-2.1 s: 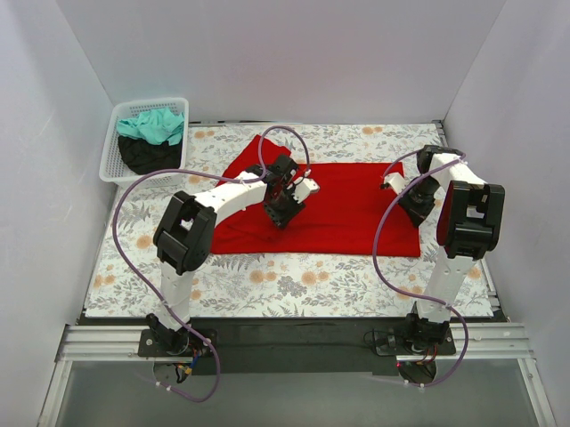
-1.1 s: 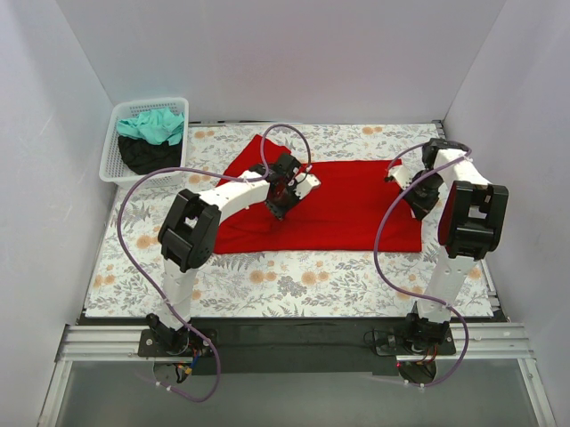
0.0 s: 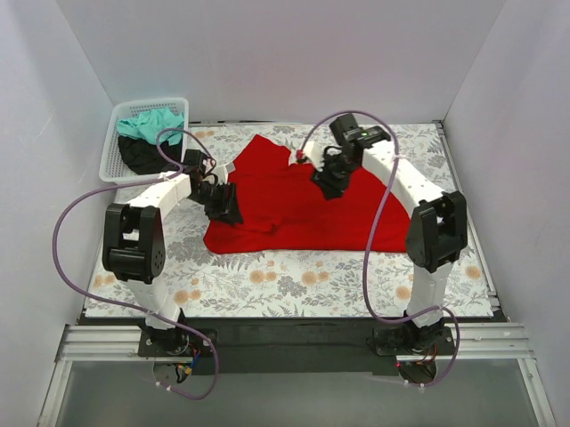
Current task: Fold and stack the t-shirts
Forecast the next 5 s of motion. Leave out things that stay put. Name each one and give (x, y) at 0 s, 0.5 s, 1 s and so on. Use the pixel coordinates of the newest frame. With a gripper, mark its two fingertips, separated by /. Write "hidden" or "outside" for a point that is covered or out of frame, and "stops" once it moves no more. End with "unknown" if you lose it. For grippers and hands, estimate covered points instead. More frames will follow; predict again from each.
robot's left gripper: (234, 223)/(243, 221) (224, 231)/(232, 227) (224, 217)/(232, 212) (229, 217)/(237, 213) (232, 223)/(240, 219) (238, 213)/(239, 213) (245, 190)/(246, 189) (243, 185)/(251, 182) (208, 218)/(221, 215) (212, 237)/(217, 237) (208, 238)/(213, 238)
robot's right gripper: (326, 198)/(329, 188) (283, 216)/(284, 202) (270, 231)/(269, 215) (274, 228)/(274, 227) (275, 227)/(275, 227) (279, 223)/(279, 223) (286, 204)/(286, 204) (288, 206)/(290, 199) (349, 203)/(365, 186) (392, 243)/(405, 231) (394, 248)/(407, 235)

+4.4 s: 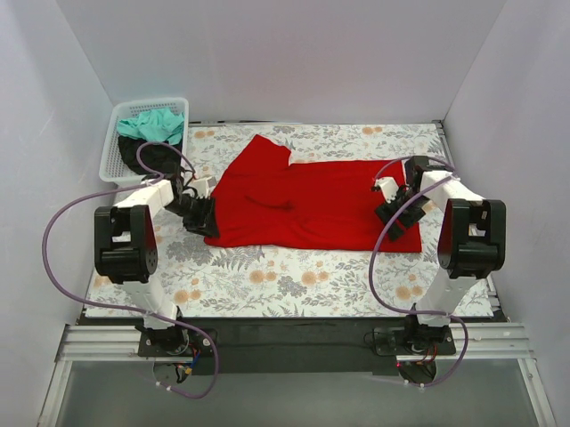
red t-shirt: (310, 200) (310, 202) (310, 203) (310, 203) (310, 203) (310, 203) (309, 208) stops
robot's left gripper: (212, 236)/(219, 236) (209, 240)/(212, 240) (255, 200)/(261, 203) (268, 209)/(273, 212) (279, 192)/(285, 196) (261, 189)/(269, 193) (222, 240)/(230, 243) (239, 184)/(248, 187) (249, 148)/(264, 151) (243, 147)/(258, 149) (242, 154)/(256, 157)
robot's right gripper: (391, 240)/(405, 228) (394, 246)/(407, 234) (392, 230)/(405, 220) (392, 232)/(399, 227) (391, 233)/(398, 228) (383, 227)/(387, 223) (378, 241)/(382, 238) (374, 218)/(382, 211) (395, 179)/(406, 173) (400, 179)/(411, 174) (404, 178)/(404, 178)

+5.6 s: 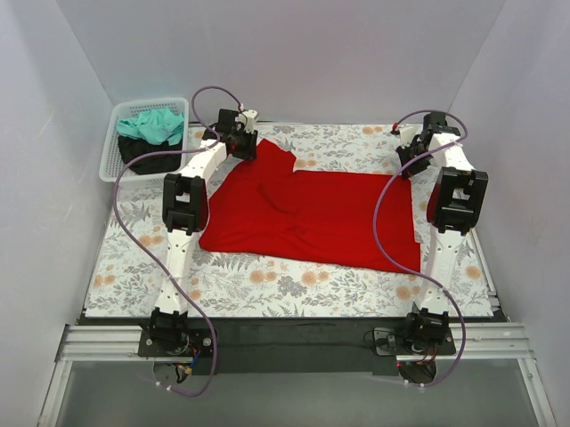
red t-shirt: (309, 212) (309, 212) (311, 210) (312, 215) (312, 226) (311, 231) (311, 230) (312, 218) (312, 222) (311, 228) (311, 229)
robot's left gripper: (252, 156)/(257, 158) (253, 157)/(254, 157) (244, 144)/(246, 144) (234, 159)/(235, 160) (228, 184)/(230, 185) (225, 209)/(227, 210) (225, 207)/(226, 208) (229, 169)/(231, 170) (229, 175)/(231, 176) (228, 206)/(229, 207) (226, 211)/(229, 212)
robot's right gripper: (404, 178)/(404, 178) (404, 177)/(404, 177) (412, 169)/(412, 169) (415, 181)/(415, 181) (412, 205)/(412, 205) (407, 225)/(407, 225) (410, 216)/(410, 216) (416, 172)/(416, 172) (414, 187)/(414, 187) (410, 203)/(410, 203) (409, 215)/(412, 212)

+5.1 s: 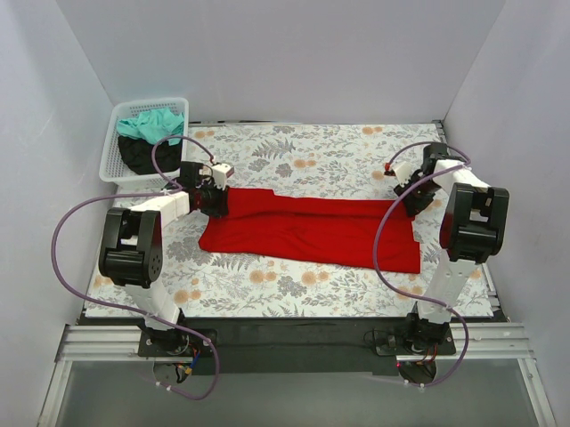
red t-shirt: (311, 229) (311, 229) (311, 229) (311, 229) (311, 229) (311, 230) (313, 232) (314, 234) (314, 234) (315, 240) (304, 228)
robot's left gripper: (226, 211)/(229, 213) (225, 211)/(227, 212) (223, 181)/(230, 184) (229, 186)/(236, 186) (231, 189)/(234, 189) (233, 196)/(234, 196) (223, 222)/(224, 223) (217, 230)/(221, 236) (235, 215)/(240, 217) (230, 226)/(234, 227) (240, 160)/(245, 161)
robot's right gripper: (409, 215)/(412, 212) (416, 216)/(418, 214) (416, 208)/(423, 199) (389, 211)/(394, 206) (390, 222)/(394, 218) (392, 226)/(396, 222) (396, 227)/(399, 224) (397, 228)/(402, 222) (394, 226)/(399, 221) (397, 243)/(401, 238) (364, 261)/(367, 255)

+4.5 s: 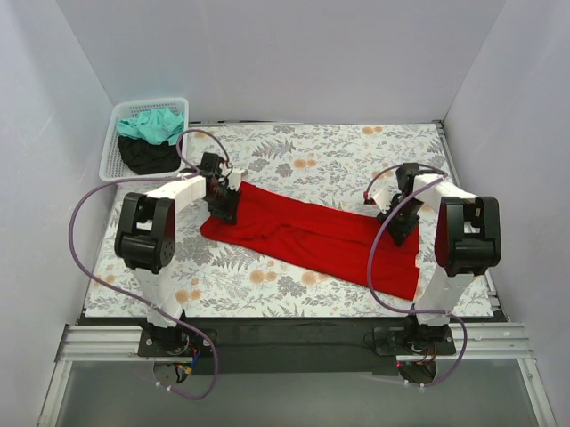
red t-shirt: (315, 240) (303, 226) (295, 226) (292, 234) (292, 229) (293, 225) stops
robot's left gripper: (231, 222)/(235, 223) (240, 161)/(245, 162) (248, 171)/(254, 172) (266, 185)/(270, 186) (278, 173)/(284, 174) (269, 178)/(275, 179) (266, 197)/(271, 198) (280, 221)/(284, 230) (292, 296)/(287, 308) (307, 296)/(301, 307) (308, 300)/(303, 308)
robot's right gripper: (397, 246)/(401, 240) (363, 257)/(366, 251) (347, 257)/(348, 255) (326, 294)/(327, 290) (310, 229)/(314, 222) (308, 198)/(311, 195) (307, 196)/(312, 192) (315, 172)/(320, 168) (315, 179)/(318, 177) stops

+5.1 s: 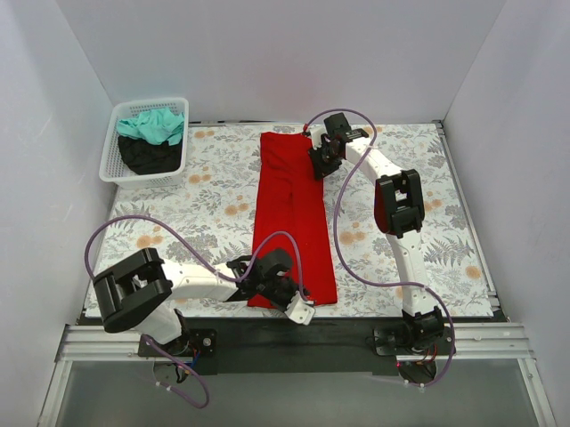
robot's left gripper: (307, 301)/(303, 308) (309, 300)/(308, 302) (301, 303)/(300, 305) (292, 309)/(290, 313) (294, 265)/(294, 272) (264, 272)/(266, 282) (261, 292)/(261, 303) (257, 292)/(254, 307) stops
robot's right gripper: (315, 179)/(318, 177) (315, 179)/(318, 177) (316, 178)/(319, 176) (315, 179)/(319, 176) (314, 184)/(323, 178) (305, 207)/(311, 202) (309, 242)/(314, 237) (325, 250)/(327, 234) (335, 310)/(323, 290) (324, 304)/(316, 289) (325, 308)/(316, 293)

